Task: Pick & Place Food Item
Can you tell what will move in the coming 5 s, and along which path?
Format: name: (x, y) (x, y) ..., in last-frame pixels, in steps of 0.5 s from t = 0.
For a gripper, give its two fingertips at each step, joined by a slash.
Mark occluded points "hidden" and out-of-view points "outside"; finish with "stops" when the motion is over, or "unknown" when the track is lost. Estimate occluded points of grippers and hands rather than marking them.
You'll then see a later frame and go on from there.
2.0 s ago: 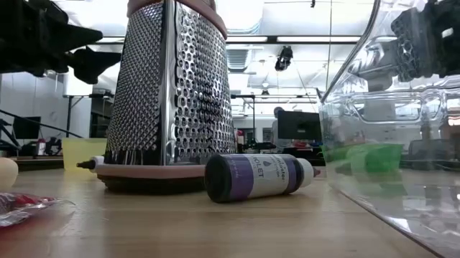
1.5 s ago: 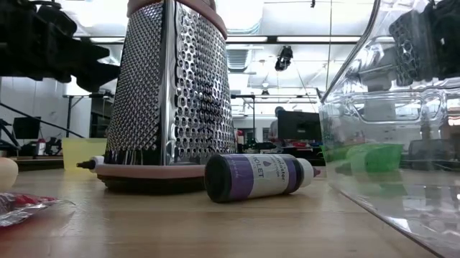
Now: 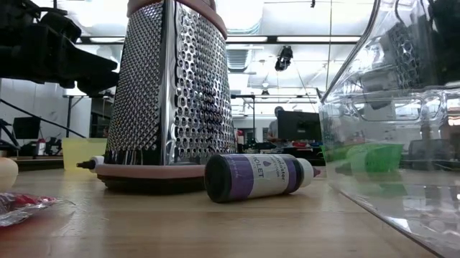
food coloring bottle with black tip: (115, 166) (115, 166) (115, 166) (115, 166) (115, 166) (114, 165) (112, 165) (118, 152) hidden hidden hidden
robot's left gripper: (130, 78)/(117, 66) (129, 82)/(121, 71) (123, 114)/(121, 103) (123, 137)/(131, 139) (117, 155)/(127, 163) (114, 159)/(123, 168) (110, 165)/(113, 169) (119, 155)/(120, 158) (127, 119)/(130, 121) (156, 87)/(159, 87) (167, 68)/(169, 69)

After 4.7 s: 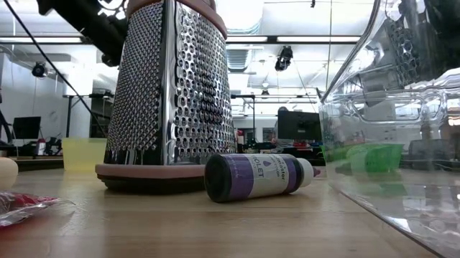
food coloring bottle with black tip: hidden hidden hidden (214, 42) (227, 41) stops
robot's left gripper: (158, 80)/(161, 81) (171, 54)/(173, 54) (192, 33)/(193, 32) (214, 41)/(214, 43) (227, 42)/(226, 44) (228, 42)/(227, 44) (229, 42)/(227, 44) (228, 42)/(227, 44) (228, 43)/(227, 45) (228, 43)/(227, 45) (227, 39)/(226, 41)
robot's right gripper: (337, 91)/(332, 98) (336, 91)/(331, 98) (325, 53)/(321, 60) (300, 26)/(297, 33) (274, 37)/(277, 39) (263, 26)/(266, 31) (249, 33)/(254, 35) (238, 37)/(243, 39) (239, 33)/(243, 35) stops

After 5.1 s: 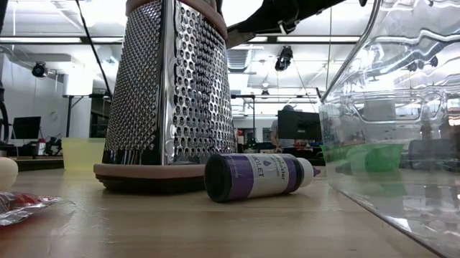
robot's left gripper: (227, 35)/(224, 38) (210, 6)/(210, 8) outside outside outside outside outside outside outside outside outside
robot's right gripper: (239, 32)/(242, 34) (243, 34)/(246, 36) outside outside outside outside outside outside outside outside outside

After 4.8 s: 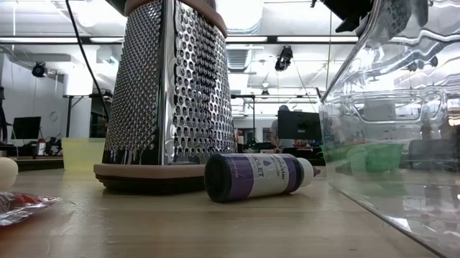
robot's left gripper: outside outside outside (191, 6)/(194, 5) (171, 46)/(175, 45) (149, 72)/(152, 71) (142, 101)/(145, 101) (135, 117)/(138, 116) (130, 132)/(134, 132) (131, 137)/(135, 137) (127, 130)/(131, 130)
robot's right gripper: outside outside outside/(276, 12) (308, 10)/(307, 20) (316, 5)/(312, 16) outside/(316, 11) stops

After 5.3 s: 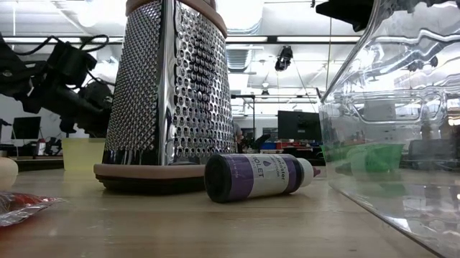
yellow plastic bowl: (91, 154) (93, 154) (97, 154) (98, 154) (98, 150) (97, 145) (97, 145) (97, 145) (97, 143) (96, 141) (93, 145)
robot's left gripper: (121, 134)/(125, 134) (122, 144)/(127, 144) (125, 147)/(130, 146) (123, 148)/(137, 146) (128, 143)/(141, 141) (128, 140)/(140, 138) (132, 141)/(143, 140) (137, 136)/(147, 134) (133, 132)/(144, 130) stops

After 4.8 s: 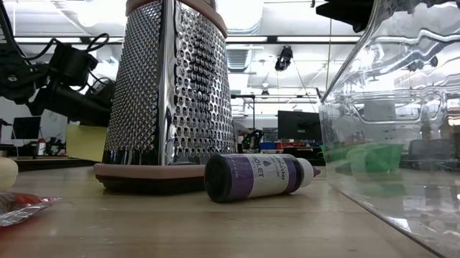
yellow plastic bowl: (94, 144) (92, 148) (91, 151) stops
robot's left gripper: (134, 133)/(144, 131) (133, 131)/(148, 128) (148, 109)/(157, 102) (174, 81)/(172, 70) stops
robot's right gripper: outside/(316, 12) (322, 1)/(316, 14) (323, 6)/(316, 18) (329, 32)/(321, 41) (337, 66)/(331, 71) (382, 82)/(373, 90) (457, 107)/(440, 117) outside outside outside outside

